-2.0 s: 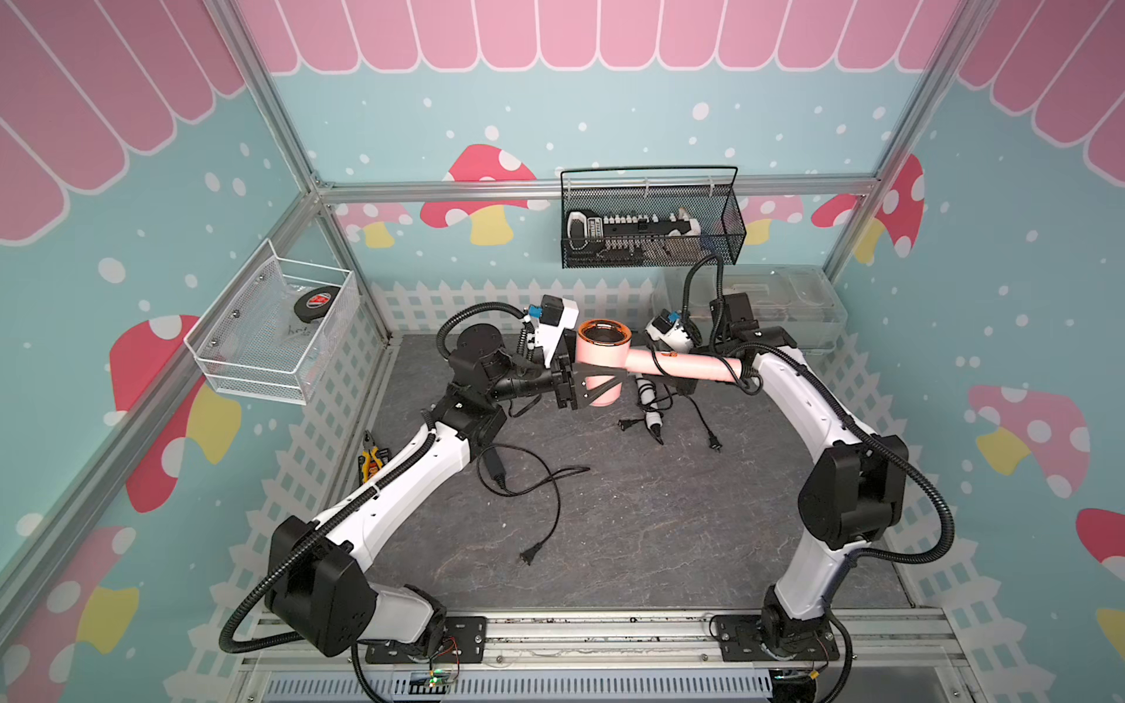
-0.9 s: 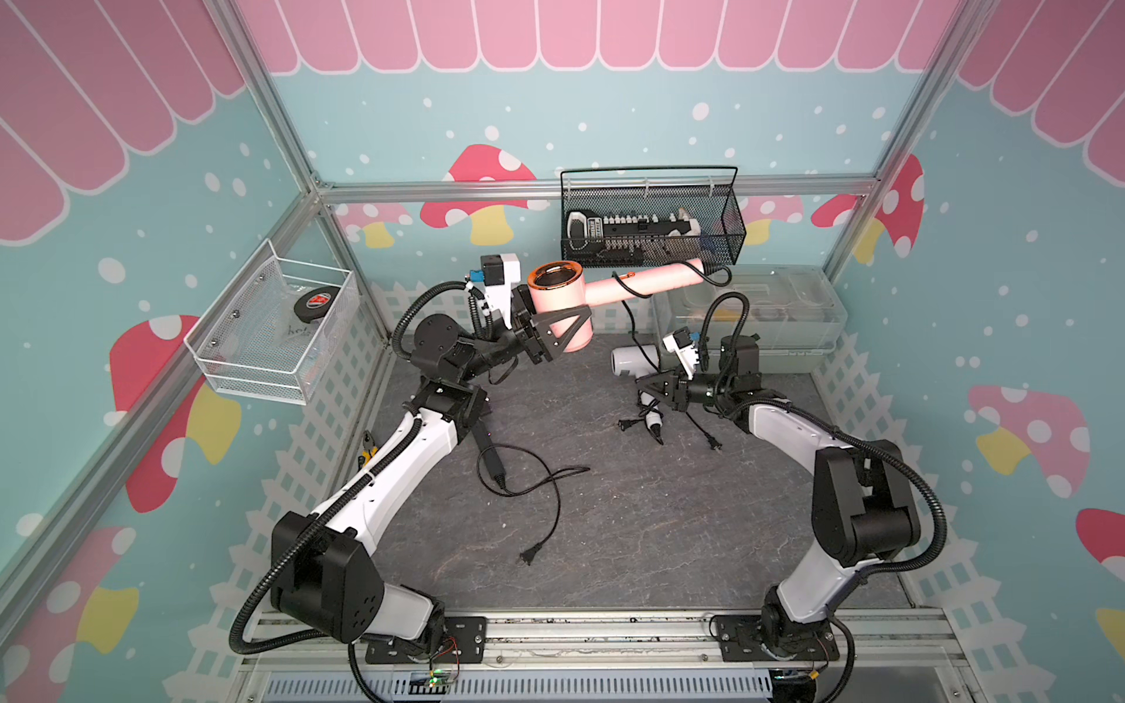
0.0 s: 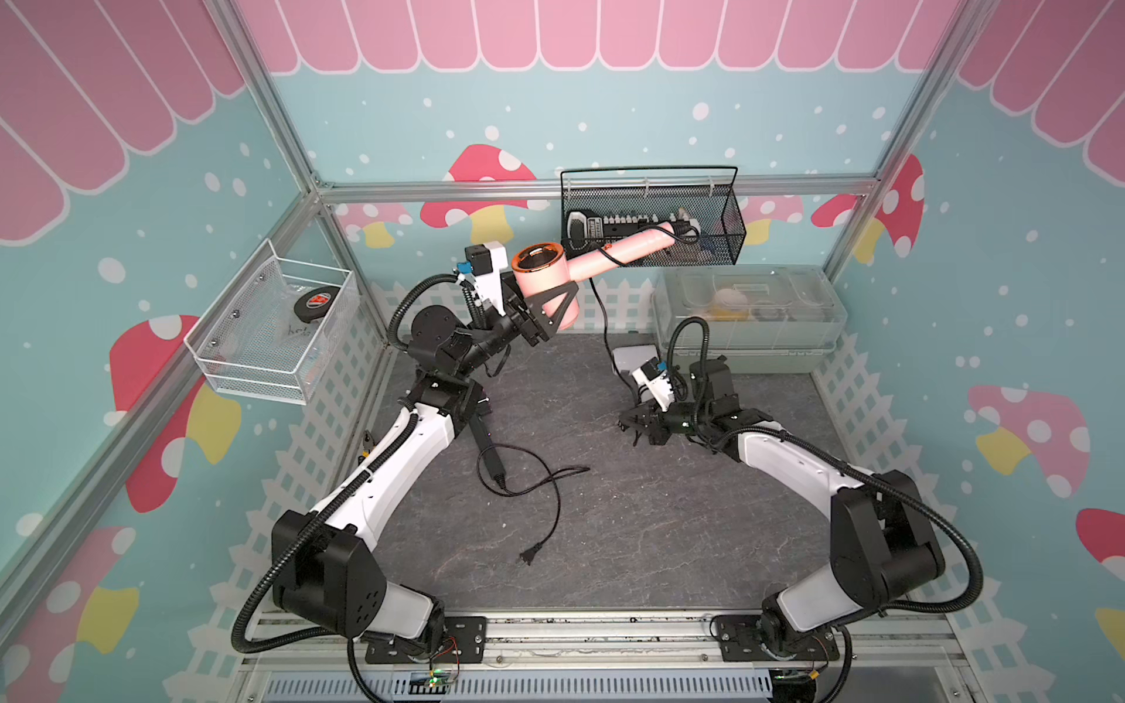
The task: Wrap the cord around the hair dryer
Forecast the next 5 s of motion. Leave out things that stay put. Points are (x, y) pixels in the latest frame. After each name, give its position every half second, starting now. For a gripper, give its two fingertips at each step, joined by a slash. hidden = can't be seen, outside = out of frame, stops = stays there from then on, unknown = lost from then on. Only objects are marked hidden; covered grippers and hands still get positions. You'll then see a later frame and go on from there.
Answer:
pink hair dryer: (578, 276) (570, 301) (591, 354) (615, 383) (631, 366) (647, 348) (644, 346) (636, 348) (629, 356) (628, 389) (638, 413)
black power cord: (624, 320) (624, 356) (650, 352) (675, 346) (687, 354) (699, 362) (691, 372) (678, 383) (668, 392) (671, 391) (678, 401)
left gripper: (577, 285)/(564, 279) (571, 313)/(558, 301) (586, 372)/(578, 355) (603, 404)/(599, 384) (617, 380)/(610, 365) (630, 356)/(622, 346) (631, 354)/(623, 343) (628, 358)/(622, 344) (625, 368)/(620, 352) (618, 409)/(615, 388) (624, 435)/(623, 412)
right gripper: (621, 417)/(624, 424) (647, 421)/(652, 428) (674, 351)/(679, 359) (689, 309)/(692, 316) (683, 336)/(686, 343) (678, 362)/(680, 369) (681, 387)/(684, 394) (687, 412)/(691, 419) (688, 423)/(693, 430) (671, 378)/(676, 385) (666, 361)/(671, 368)

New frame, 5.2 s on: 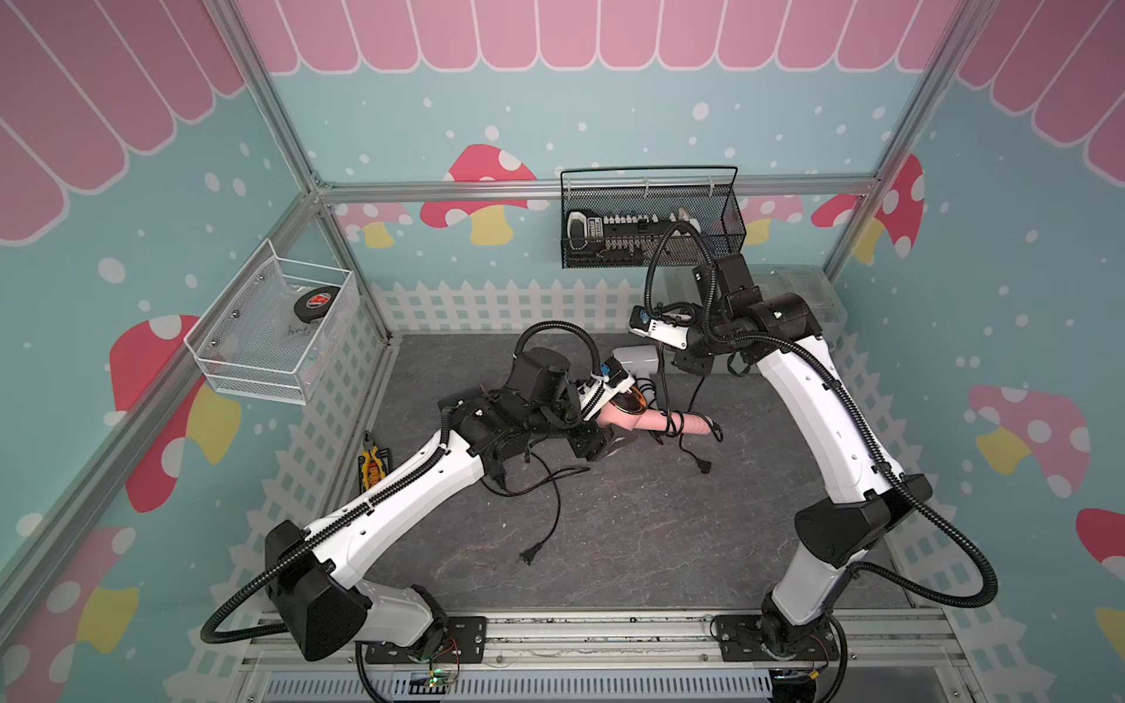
pink hair dryer: (645, 420) (656, 419) (658, 413) (653, 404) (645, 385) (637, 364) (633, 347) (625, 331) (616, 324) (608, 332) (611, 353)
black power cord: (682, 408) (686, 415) (693, 418) (701, 418) (700, 403) (697, 387) (690, 378) (675, 361) (663, 356) (662, 369) (670, 378)
left gripper: (629, 441)/(629, 418) (638, 442)/(636, 418) (643, 434)/(639, 411) (645, 419)/(640, 400) (634, 399)/(628, 381) (621, 378)/(614, 363) (616, 360)/(608, 348) (613, 343)/(605, 333) (610, 335)/(601, 325) (608, 343)/(599, 333) (613, 365)/(605, 352)
right gripper: (666, 362)/(672, 369) (659, 358)/(663, 365) (657, 358)/(661, 365) (660, 360)/(664, 367) (669, 374)/(671, 381) (676, 389)/(678, 396) (669, 393)/(671, 400) (646, 410)/(650, 416) (636, 423)/(642, 428) (647, 423)/(652, 428) (658, 404)/(664, 410)

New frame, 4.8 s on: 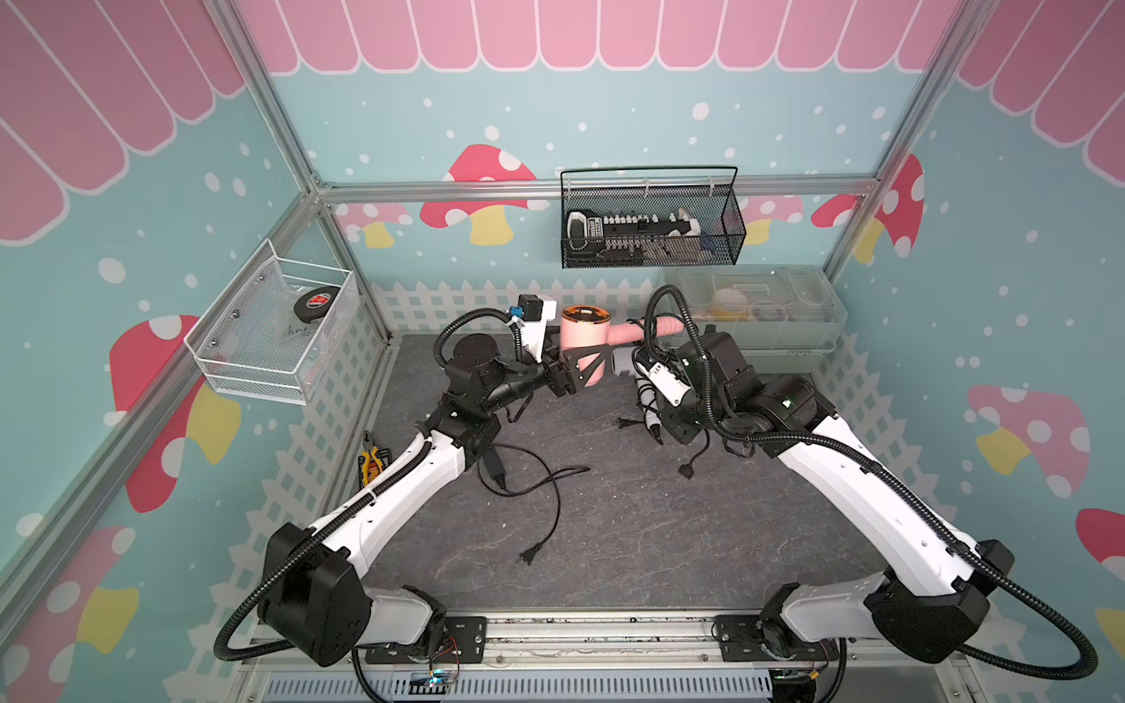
pink hair dryer: (606, 337) (619, 376) (635, 411) (637, 425) (641, 439) (645, 447) (647, 448) (647, 457) (645, 471) (645, 471) (640, 461)
black power cord: (668, 376) (673, 381) (677, 392) (687, 401) (690, 408) (687, 412) (686, 422) (683, 447) (683, 466) (689, 467) (692, 458)
left gripper: (608, 350)/(599, 339) (621, 387)/(613, 371) (635, 427)/(626, 411) (637, 446)/(628, 429) (638, 463)/(631, 445) (640, 474)/(635, 454) (638, 474)/(637, 453) (639, 482)/(643, 456) (642, 493)/(644, 466) (638, 490)/(638, 466) (632, 476)/(630, 456)
right gripper: (656, 417)/(661, 422) (663, 385)/(668, 392) (661, 374)/(666, 381) (680, 386)/(685, 393) (684, 386)/(689, 393) (671, 375)/(676, 382) (658, 389)/(663, 396) (653, 414)/(659, 421) (658, 422)/(664, 428) (654, 416)/(659, 422) (657, 405)/(662, 412)

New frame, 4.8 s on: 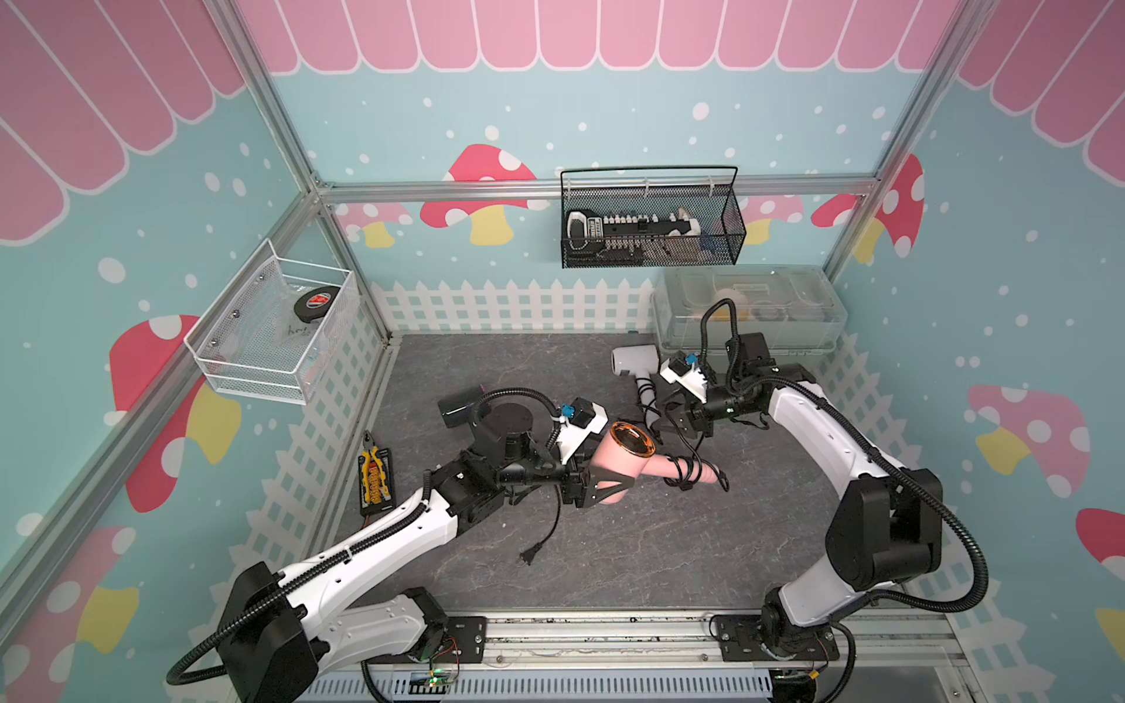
pink hair dryer: (642, 466) (638, 454) (638, 454) (641, 461) (630, 462) (610, 453) (608, 455) (606, 455) (608, 455) (617, 455) (635, 454)
black power cord: (691, 462) (693, 451) (692, 450) (689, 460) (679, 468) (664, 475) (667, 475) (671, 478) (673, 475) (675, 459) (690, 441)
left gripper: (635, 482)/(633, 460) (628, 468)/(625, 449) (630, 465)/(626, 448) (635, 471)/(630, 453) (626, 467)/(620, 452) (610, 455)/(603, 443) (608, 455)/(602, 443) (606, 455)/(601, 443) (606, 455)/(601, 443) (614, 457)/(608, 444) (633, 460)/(624, 446)
right gripper: (652, 409)/(657, 417) (665, 398)/(669, 405) (656, 404)/(661, 411) (649, 424)/(654, 430) (650, 438)/(656, 443) (659, 446)/(664, 452) (662, 448)/(668, 453) (669, 450)/(674, 455) (677, 441)/(682, 447) (678, 420)/(683, 428) (675, 404)/(681, 411)

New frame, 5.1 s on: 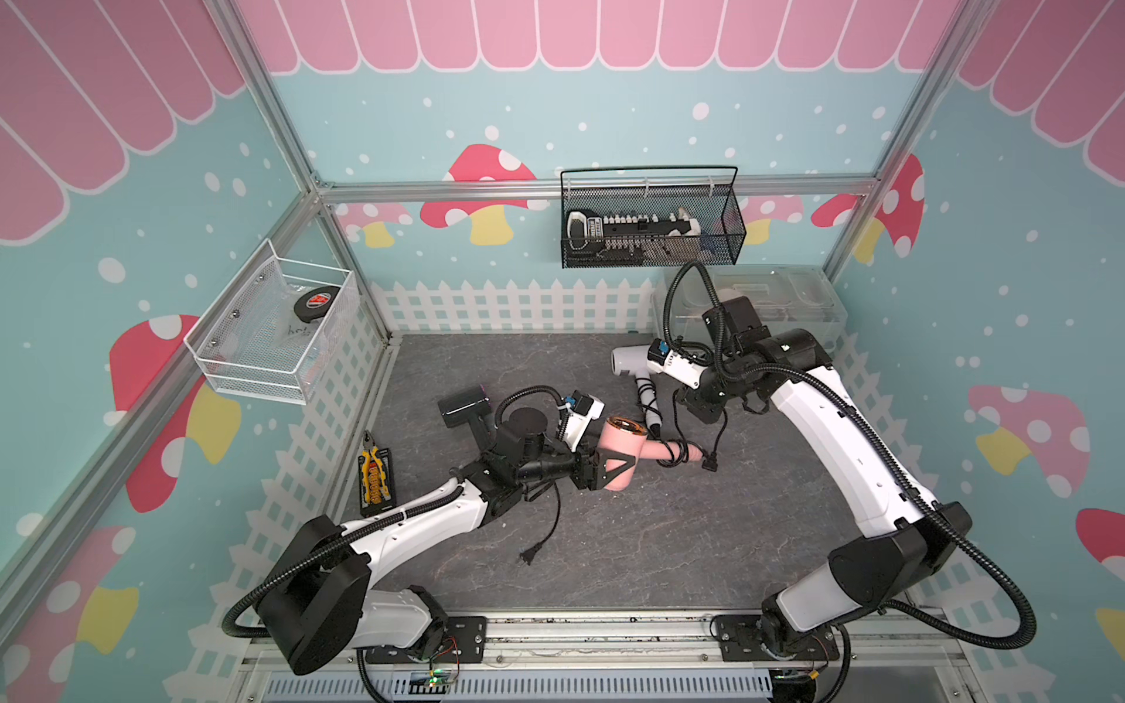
pink hair dryer: (638, 453) (663, 461) (665, 464) (653, 463) (646, 464) (643, 471) (641, 480) (639, 489) (633, 500) stops
black power cord: (693, 438) (710, 420) (711, 425) (706, 436) (703, 429) (704, 458) (705, 498) (706, 537) (711, 549) stops
left gripper: (636, 460)/(628, 446) (655, 485)/(651, 467) (656, 490)/(653, 471) (650, 485)/(645, 467) (640, 488)/(636, 469) (637, 493)/(635, 473) (636, 498)/(635, 478) (635, 503)/(635, 482) (620, 506)/(627, 482) (601, 509)/(617, 480) (591, 503)/(599, 475)
right gripper: (675, 401)/(680, 408) (682, 392)/(688, 399) (680, 408)/(685, 415) (676, 421)/(681, 428) (685, 408)/(690, 415) (681, 422)/(688, 430) (674, 443)/(683, 452) (666, 465)/(678, 475) (656, 482)/(670, 494) (648, 494)/(661, 508) (652, 493)/(660, 508)

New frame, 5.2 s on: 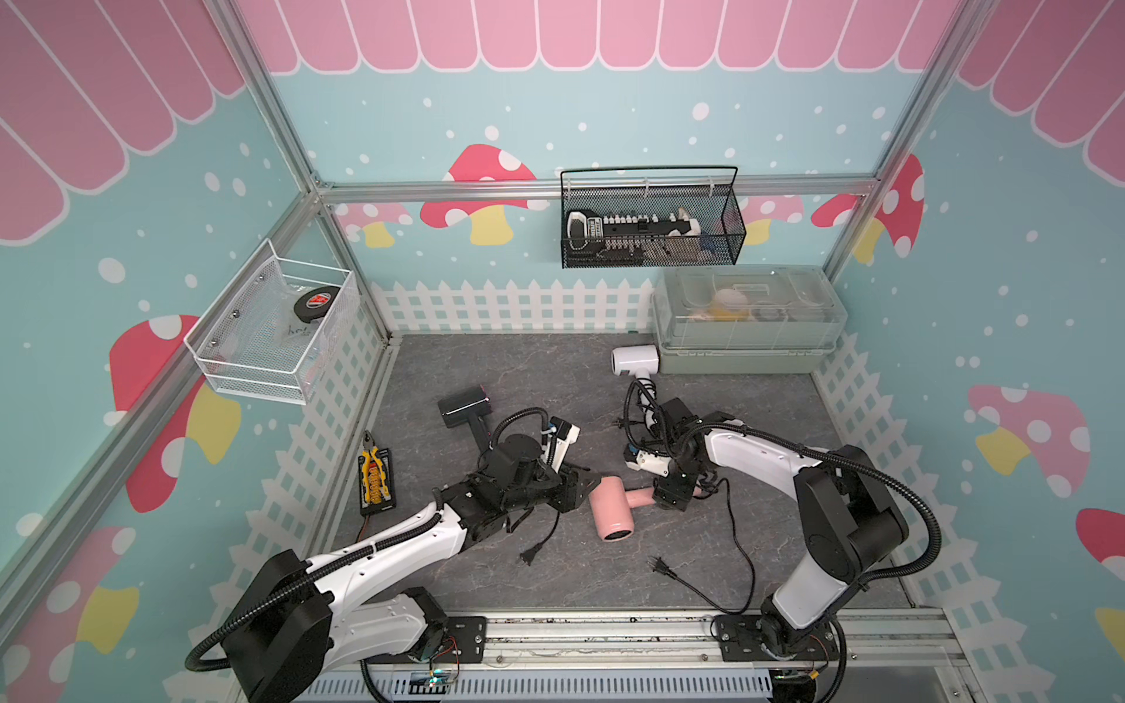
pink hair dryer: (628, 504) (626, 475) (621, 462) (617, 466) (613, 469) (612, 469) (607, 454) (590, 429) (578, 420) (577, 417) (561, 406)
black power cord: (717, 555) (719, 555) (717, 548) (715, 552) (714, 552) (714, 552) (704, 528) (685, 486) (678, 478) (678, 476) (686, 452)
left gripper: (587, 501)/(592, 473) (585, 489)/(589, 462) (573, 483)/(578, 462) (610, 471)/(599, 455) (614, 481)/(608, 461) (618, 478)/(610, 462) (610, 466)/(602, 450) (594, 444)/(584, 429) (587, 433)/(576, 420) (584, 429)/(573, 417) (568, 415)/(557, 404)
right gripper: (654, 492)/(659, 508) (649, 476)/(649, 492) (652, 469)/(652, 485) (652, 473)/(652, 489) (648, 473)/(648, 489) (648, 472)/(648, 489) (655, 452)/(658, 469) (673, 429)/(680, 444) (683, 445)/(690, 457) (677, 464)/(684, 475) (696, 445)/(701, 450)

